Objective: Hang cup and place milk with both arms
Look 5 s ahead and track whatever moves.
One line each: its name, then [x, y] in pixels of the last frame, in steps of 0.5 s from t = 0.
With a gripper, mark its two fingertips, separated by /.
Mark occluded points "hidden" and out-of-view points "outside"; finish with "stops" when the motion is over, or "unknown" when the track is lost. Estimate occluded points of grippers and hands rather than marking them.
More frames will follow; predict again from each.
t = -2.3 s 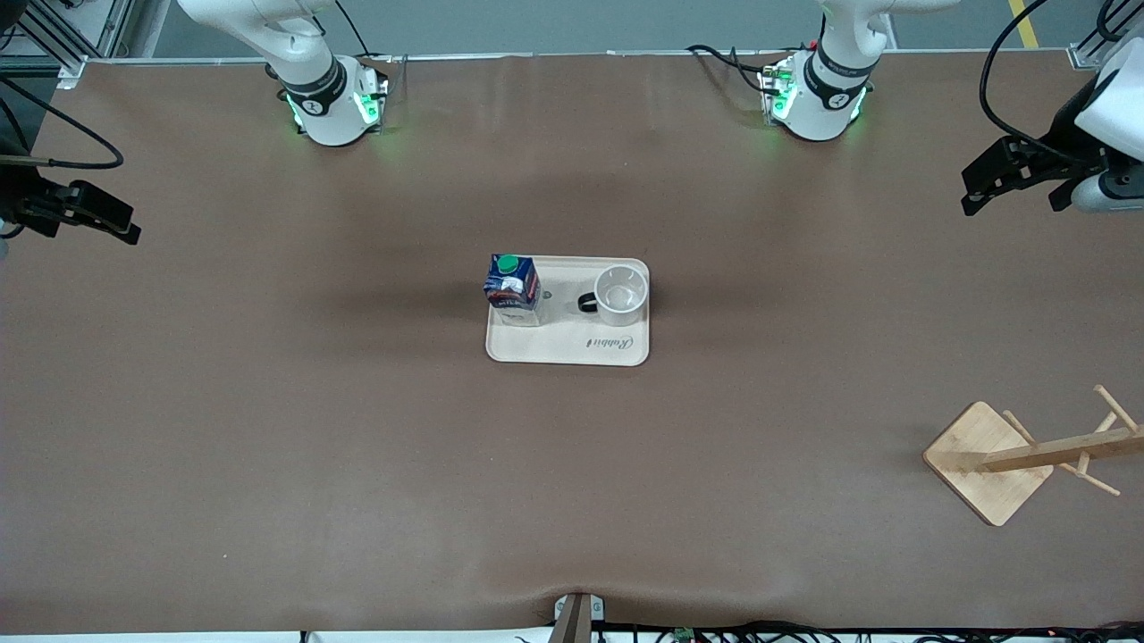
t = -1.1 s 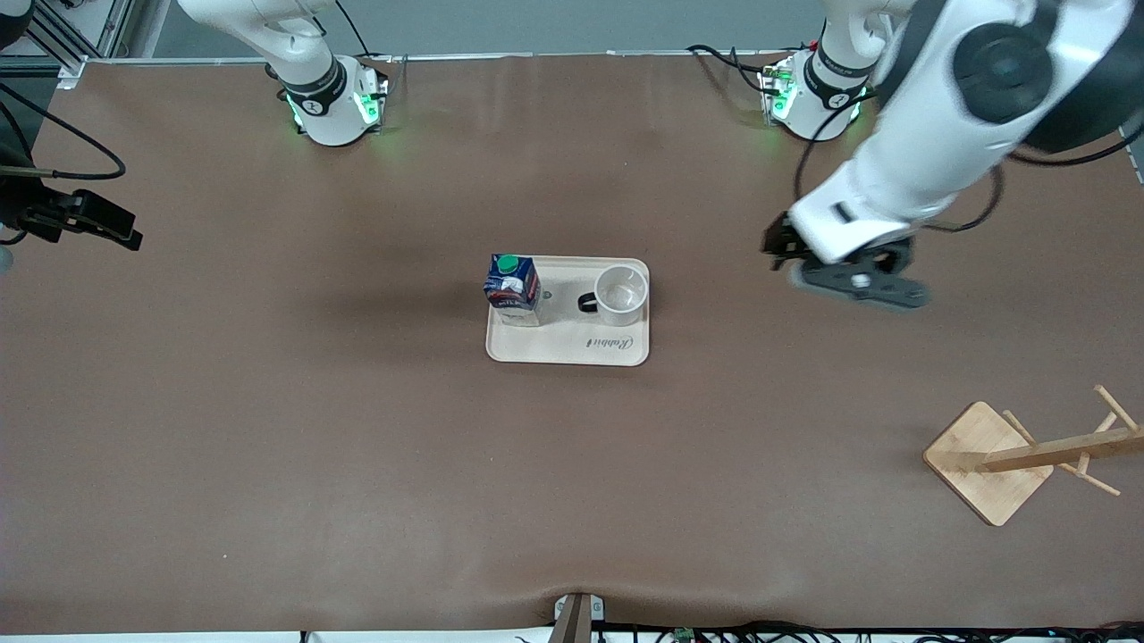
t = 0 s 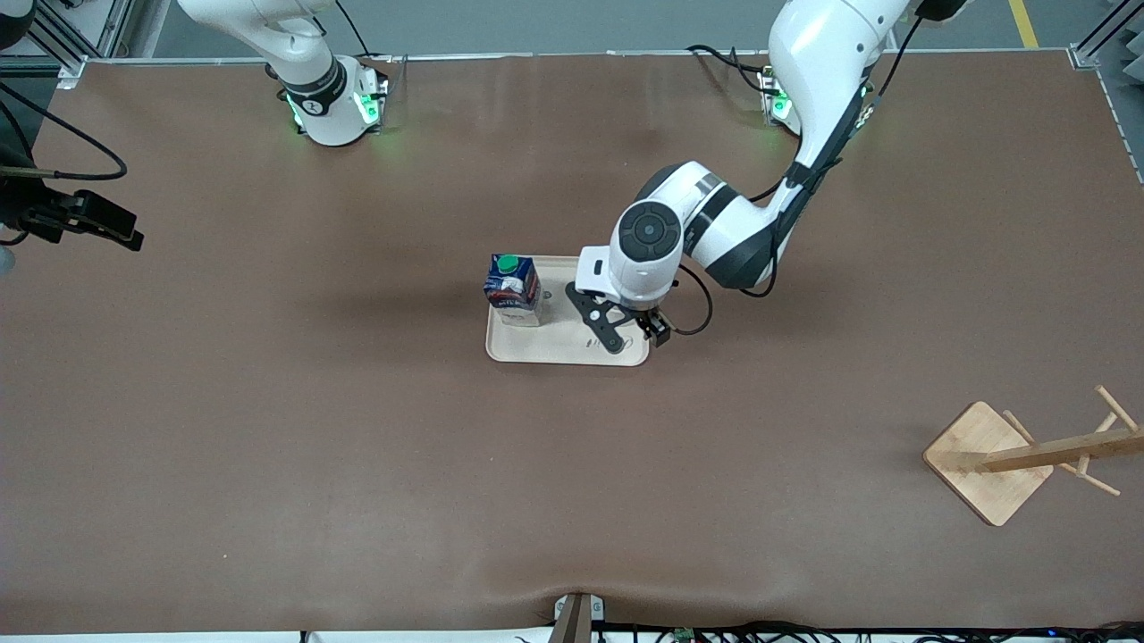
blue and white milk carton: [513, 289] [513, 289] [513, 289] [513, 289] [513, 289] [513, 289] [513, 289] [513, 289] [513, 289] [507, 292] [416, 297]
white smiley mug with black handle: hidden hidden hidden hidden hidden [731, 312] [854, 312] [977, 311] [1064, 319] [1079, 341] [1089, 357]
robot's left gripper: [619, 291]/[650, 330] [619, 290]/[638, 328] [621, 310]/[626, 323] [619, 321]/[620, 323] [654, 329]/[655, 331] [751, 328]/[754, 330] [891, 324]/[894, 325] [1021, 320]/[1024, 322] [1109, 329]/[1113, 331] [1123, 356]/[1127, 358] [1132, 369]/[1135, 371]
robot's right gripper: [66, 237]/[140, 244] [71, 239]/[145, 245] [90, 261]/[162, 267] [111, 282]/[183, 284] [201, 288]/[265, 285] [328, 279]/[384, 277] [443, 260]/[499, 270] [486, 256]/[538, 267] [488, 272]/[536, 282] [491, 275]/[524, 287] [386, 273]/[418, 289]

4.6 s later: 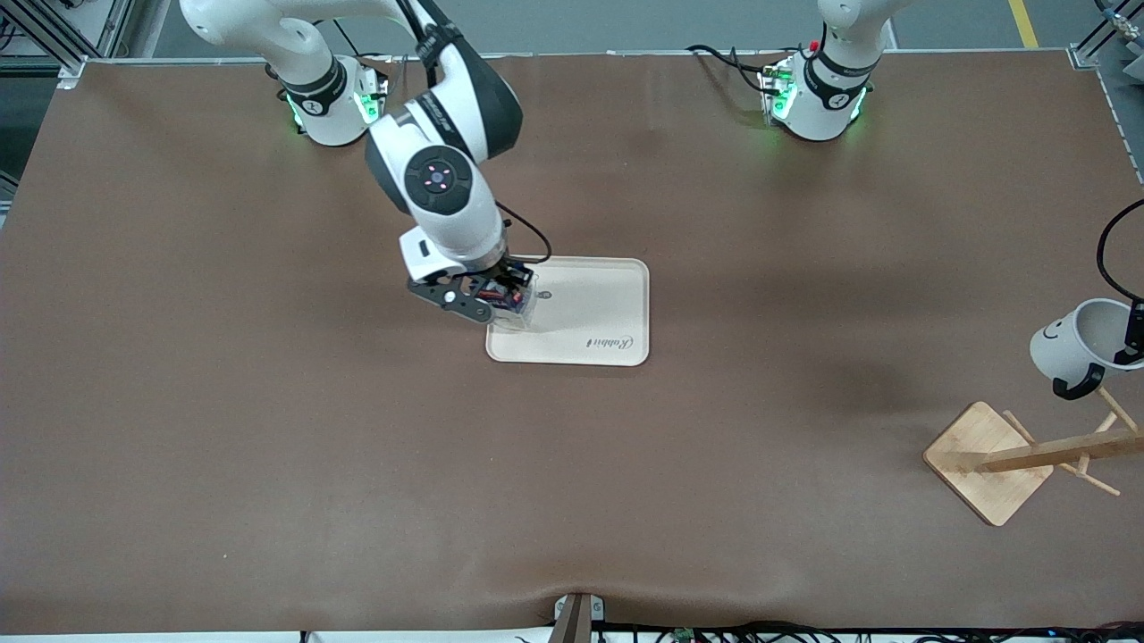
blue and white milk carton: [506, 293] [394, 298] [299, 307] [253, 320] stops
white smiley mug with black handle: [1080, 345] [1091, 360] [1085, 394] [1073, 416] [1076, 406] [1072, 413] [1076, 406] stops
robot's left gripper: [1122, 358]/[1126, 360] [1135, 372]/[1139, 374] [1138, 382]/outside [1115, 375]/outside [1066, 351]/[1128, 370] [1018, 345]/[1085, 350] [1011, 338]/[1081, 341] [1013, 278]/[1096, 278] [1003, 223]/[1085, 223] [994, 187]/[1074, 187] [972, 188]/[1051, 188]
robot's right gripper: [481, 273]/[514, 286] [359, 277]/[391, 293] [255, 295]/[291, 303] [201, 326]/[236, 329] [196, 316]/[226, 318] [207, 309]/[236, 312] [208, 308]/[234, 313] [201, 305]/[238, 313] [194, 304]/[240, 313] [159, 329]/[209, 338] [140, 341]/[193, 350]

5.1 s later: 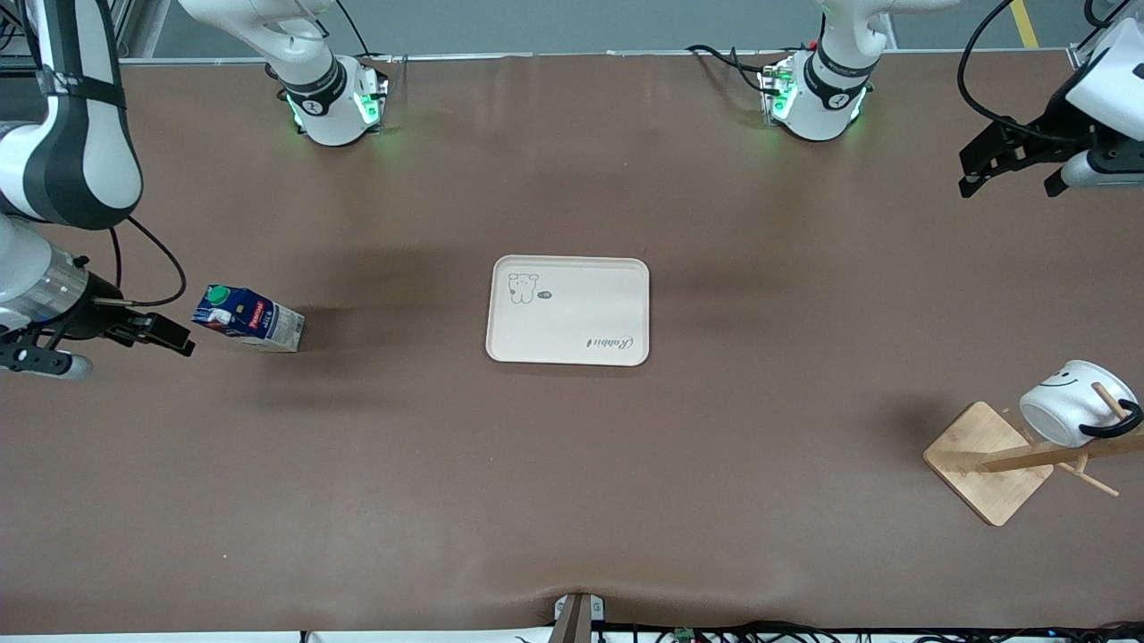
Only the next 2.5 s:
robot's right gripper: [135, 342]/[189, 350] [80, 322]/[141, 329] [59, 280]/[124, 288] [53, 272]/[120, 278] [61, 251]/[129, 258] [68, 236]/[139, 241]

